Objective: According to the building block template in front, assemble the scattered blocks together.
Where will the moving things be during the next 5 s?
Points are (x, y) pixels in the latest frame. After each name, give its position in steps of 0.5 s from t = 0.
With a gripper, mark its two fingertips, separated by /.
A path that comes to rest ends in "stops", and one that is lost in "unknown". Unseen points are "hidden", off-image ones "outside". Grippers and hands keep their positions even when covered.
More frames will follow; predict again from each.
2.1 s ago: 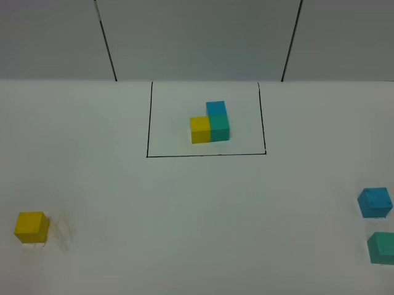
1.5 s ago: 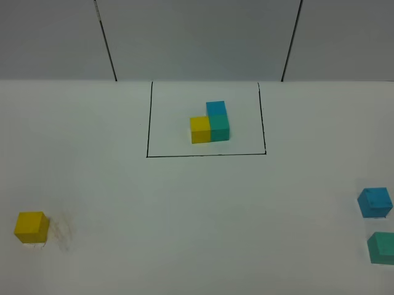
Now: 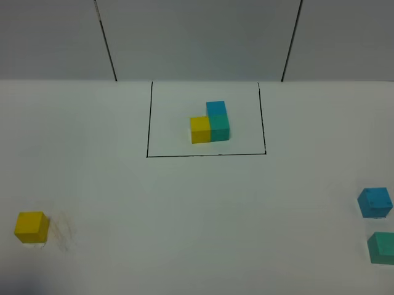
yellow block: (32, 227) (32, 227) (32, 227) (32, 227) (32, 227) (32, 227) (32, 227) (36, 220) (48, 200) (83, 182) (146, 176)
left gripper: outside outside (3, 212)/(14, 203) (18, 220)/(29, 212) (30, 225)/(39, 217) (32, 228)/(39, 218) (34, 231)/(39, 219) (38, 225)/(44, 213) (45, 206)/(57, 195) (78, 191)/(88, 176) (143, 190)/(144, 168)

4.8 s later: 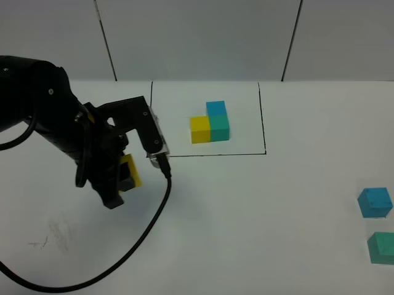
yellow block: (128, 172) (172, 183) (196, 196) (196, 209) (195, 213) stops
left gripper: (126, 186)/(126, 164) (170, 196)/(171, 175) (194, 208)/(195, 188) (195, 220)/(195, 200) (194, 226)/(195, 204) (194, 231)/(195, 205) (190, 225)/(194, 199) (174, 189)/(188, 171) (133, 143)/(153, 117) outside outside

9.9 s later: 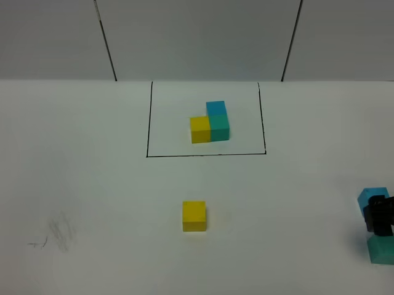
green block: (384, 248) (383, 248) (383, 248) (382, 248) (379, 244) (360, 227) (314, 208) (270, 200) (244, 201) (229, 204) (222, 208)
right gripper: (382, 234)/(372, 227) (383, 240)/(374, 233) (381, 245)/(374, 235) (380, 249)/(374, 237) (378, 250)/(371, 237) (370, 237)/(354, 221) (319, 219)/(310, 198) (270, 211)/(267, 193) (244, 213)/(242, 194) (229, 216)/(228, 196) (223, 219)/(222, 200)

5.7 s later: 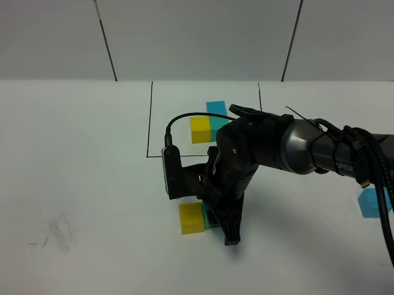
right gripper: (216, 224)/(214, 205) (216, 228)/(214, 208) (214, 225)/(213, 205) (215, 228)/(215, 206) (215, 234)/(214, 204) (257, 208)/(247, 191) (333, 184)/(319, 173) (365, 189)/(362, 175) (363, 197)/(372, 184) (360, 206)/(376, 193) (366, 201)/(381, 189)

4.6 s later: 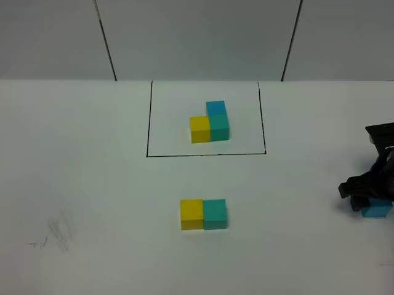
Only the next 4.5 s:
blue block: (375, 203) (374, 192) (339, 162) (282, 155) (255, 158) (242, 160) (227, 167) (219, 174) (217, 184) (216, 192)
right gripper: (360, 208)/(377, 196) (366, 197)/(381, 185) (329, 167)/(349, 157) (269, 159)/(297, 154) (240, 161)/(270, 160) (226, 164)/(257, 162) (212, 171)/(242, 169) (205, 178)/(234, 176) (203, 186)/(231, 185) (202, 192)/(230, 191)

